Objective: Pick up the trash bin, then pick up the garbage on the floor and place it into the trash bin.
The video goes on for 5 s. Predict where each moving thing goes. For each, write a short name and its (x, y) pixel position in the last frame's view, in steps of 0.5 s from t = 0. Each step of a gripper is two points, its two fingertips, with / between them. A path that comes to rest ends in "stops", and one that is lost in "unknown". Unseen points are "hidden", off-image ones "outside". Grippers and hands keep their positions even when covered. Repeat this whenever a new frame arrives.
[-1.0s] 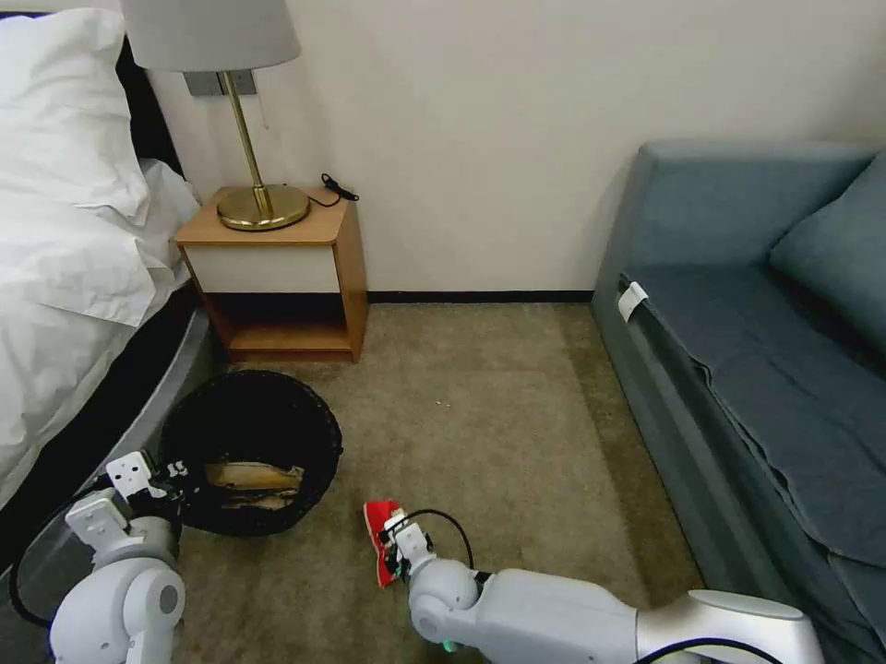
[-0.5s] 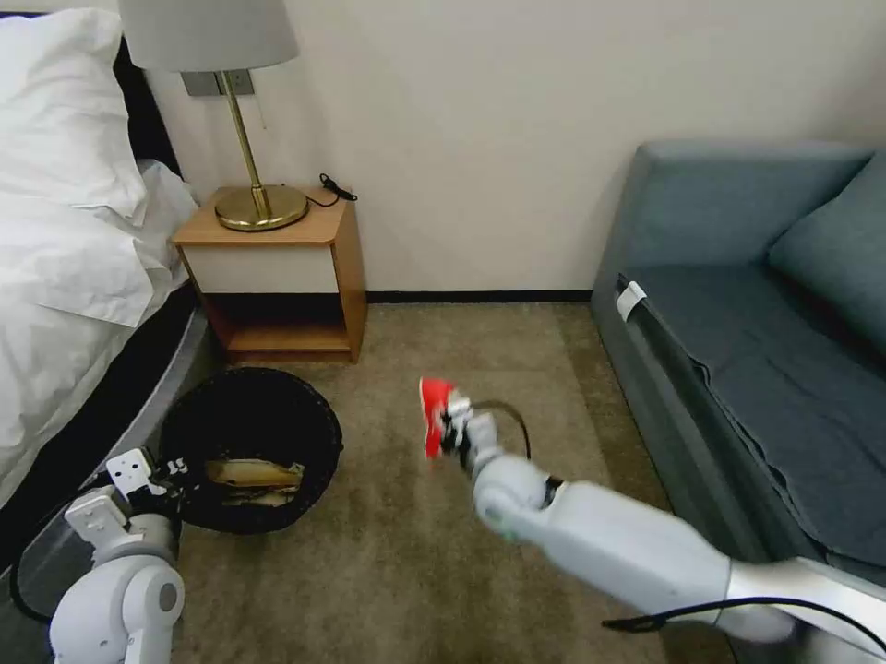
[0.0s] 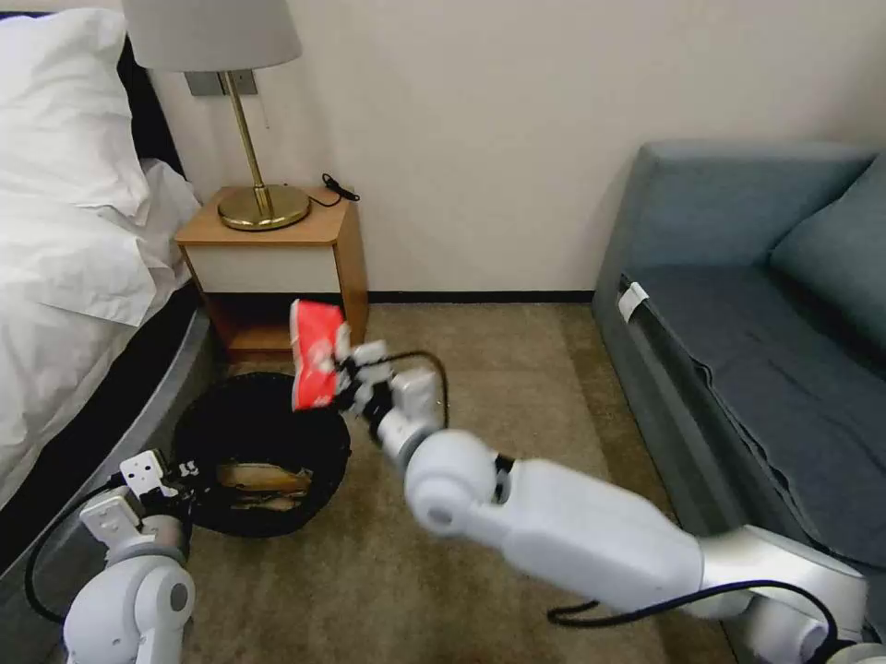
trash bin with black liner: (260, 455) (269, 455) (273, 457) (289, 481) (293, 501) stops
red snack wrapper: (318, 354) (274, 458) (304, 475) (325, 497) (328, 511) stops
robot's left gripper: (186, 457)/(188, 456) (196, 457)/(198, 456) (201, 458)/(203, 457) (230, 497)/(232, 496) (229, 520)/(231, 519) (190, 488)/(219, 470) (167, 427)/(233, 413) (197, 419)/(264, 416) (220, 425)/(286, 426) (227, 431)/(293, 432) (224, 431)/(291, 432)
robot's right gripper: (333, 366)/(333, 366) (295, 457)/(295, 457) (315, 432)/(286, 448) (385, 373)/(327, 397) (403, 378)/(346, 401) (411, 375)/(354, 397) (461, 316)/(402, 330) (610, 325)/(539, 329) (632, 384)/(557, 377) (615, 411)/(542, 404) (614, 414)/(541, 407)

